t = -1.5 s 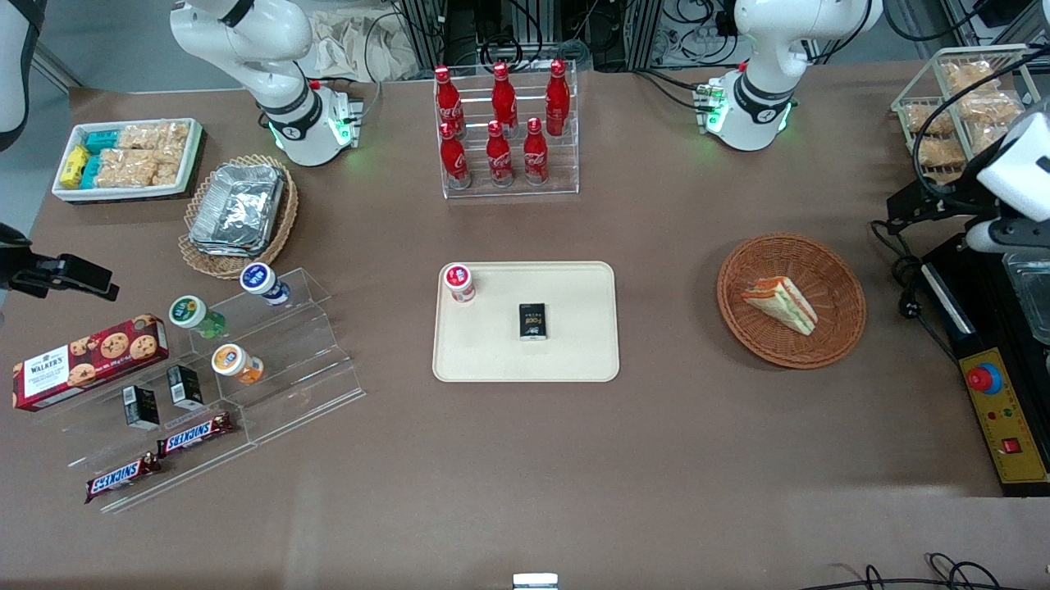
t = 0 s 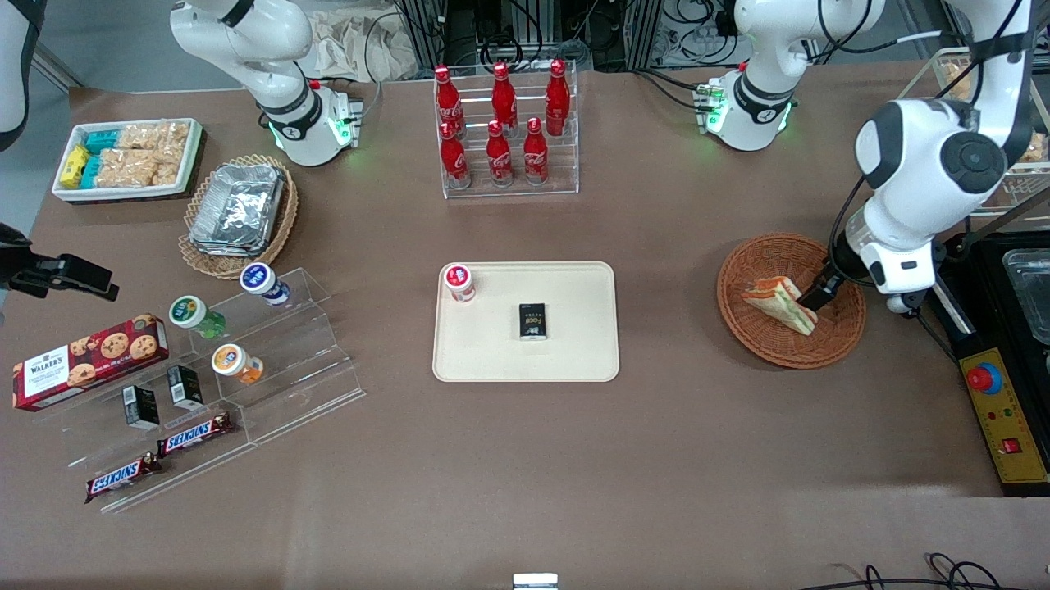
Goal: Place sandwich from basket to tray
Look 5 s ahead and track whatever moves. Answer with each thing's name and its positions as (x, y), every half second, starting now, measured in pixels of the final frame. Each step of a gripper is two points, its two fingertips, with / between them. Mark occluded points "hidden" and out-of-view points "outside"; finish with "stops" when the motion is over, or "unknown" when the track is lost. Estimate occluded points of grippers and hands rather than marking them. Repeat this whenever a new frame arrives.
wrapped triangular sandwich: (781, 303) (781, 303) (782, 303) (793, 303) (787, 298) (707, 298) (648, 305) (604, 316) (593, 316) stops
gripper: (805, 304)/(827, 267) (781, 320)/(800, 284) (770, 317)/(786, 285) (781, 313)/(788, 300) (804, 291)/(810, 283) (717, 274)/(727, 269) (617, 285)/(627, 284) (591, 296)/(601, 296) (582, 301)/(592, 301) (573, 305)/(603, 305) (629, 314)/(680, 303)

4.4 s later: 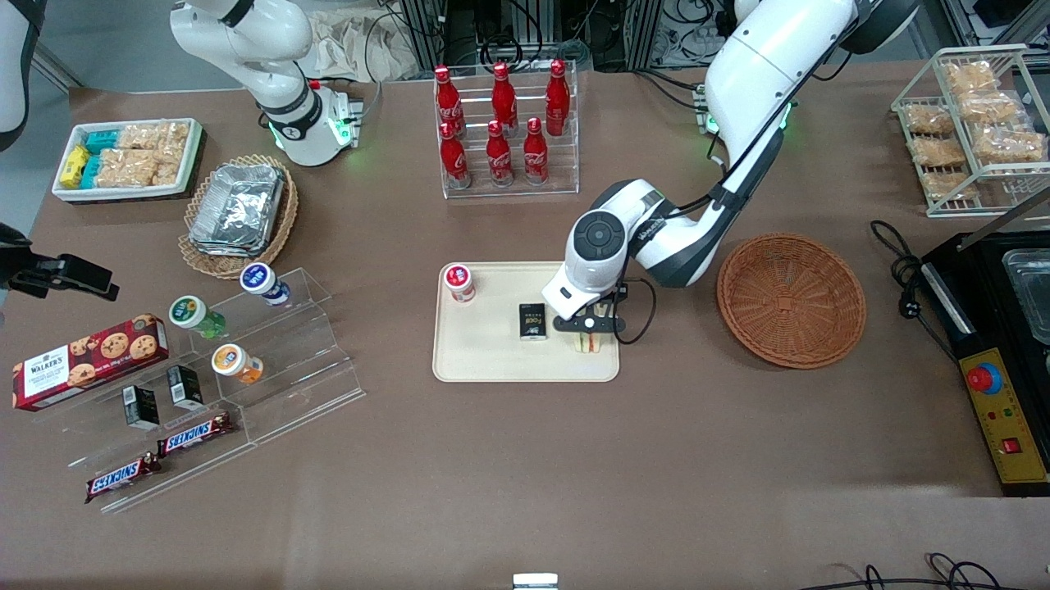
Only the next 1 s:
gripper: (575, 302)/(598, 303) (600, 315)/(648, 309) (741, 288)/(795, 266)

